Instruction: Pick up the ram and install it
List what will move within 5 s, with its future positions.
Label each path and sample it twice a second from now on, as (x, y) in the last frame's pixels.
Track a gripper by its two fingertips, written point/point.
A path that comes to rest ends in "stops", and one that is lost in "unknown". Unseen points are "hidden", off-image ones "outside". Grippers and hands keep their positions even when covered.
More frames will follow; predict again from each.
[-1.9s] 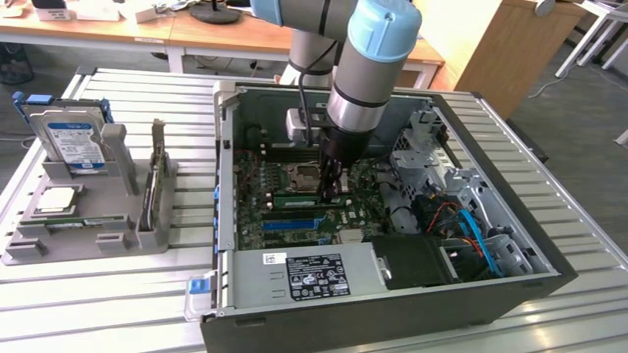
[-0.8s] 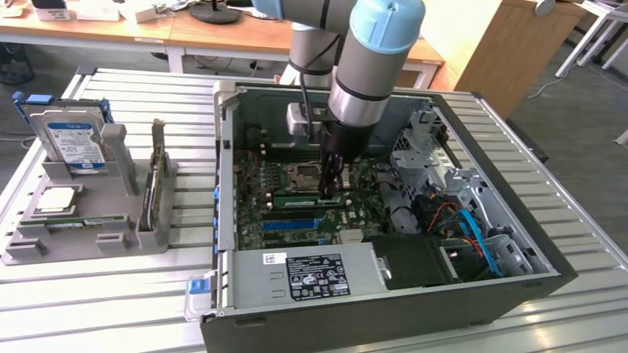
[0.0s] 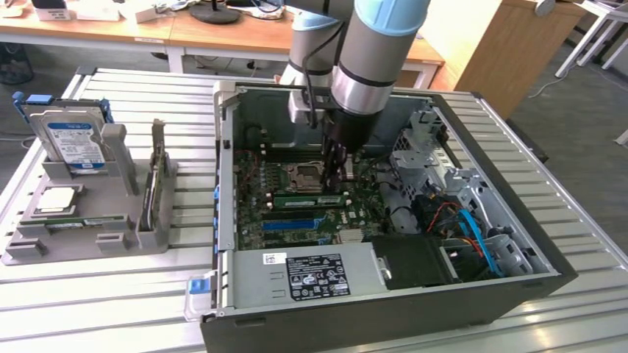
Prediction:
black robot gripper: (329, 190)/(329, 186) (330, 183)/(330, 179) (332, 176)/(332, 172) (334, 171)/(334, 167) (335, 169)/(335, 165) (335, 168)/(335, 164) (335, 167)/(335, 164) stops

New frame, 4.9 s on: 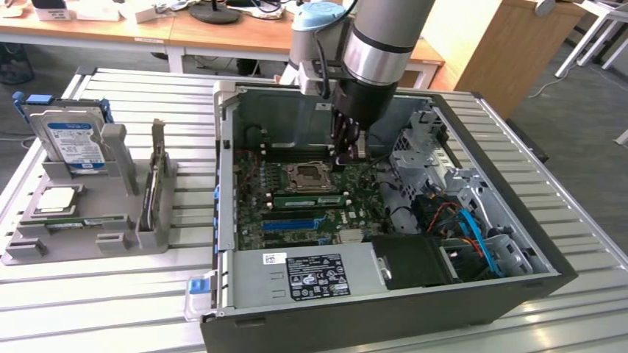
black robot gripper: (339, 167)/(339, 164) (343, 167)/(343, 164) (347, 167)/(347, 164) (350, 168)/(350, 165) (351, 169)/(351, 166) (351, 170)/(351, 167) (352, 170)/(352, 168) (352, 171)/(352, 168) (352, 174)/(352, 171) (351, 176)/(351, 174) (350, 179)/(350, 176)

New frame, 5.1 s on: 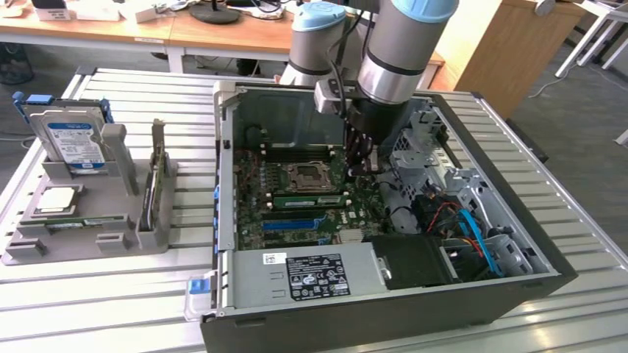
black robot gripper: (350, 179)/(350, 176) (350, 182)/(350, 179) (349, 184)/(349, 181) (348, 186)/(348, 183) (348, 189)/(348, 186) (347, 191)/(347, 188) stops

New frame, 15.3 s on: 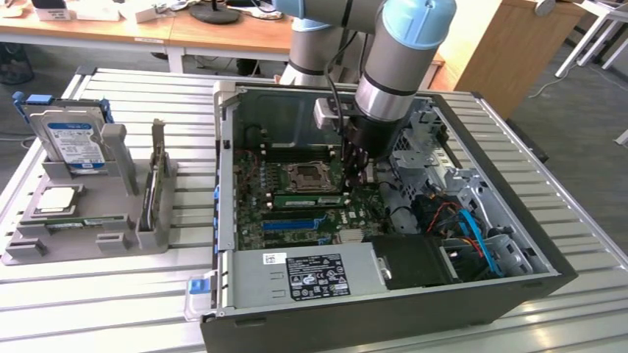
black robot gripper: (349, 191)/(349, 188) (346, 191)/(346, 188) (342, 190)/(342, 187) (335, 191)/(335, 188) (328, 191)/(328, 188) (321, 191)/(321, 188) (315, 191)/(315, 188) (311, 191)/(311, 188) (306, 191)/(306, 188) (302, 191)/(302, 188) (299, 191)/(299, 188)

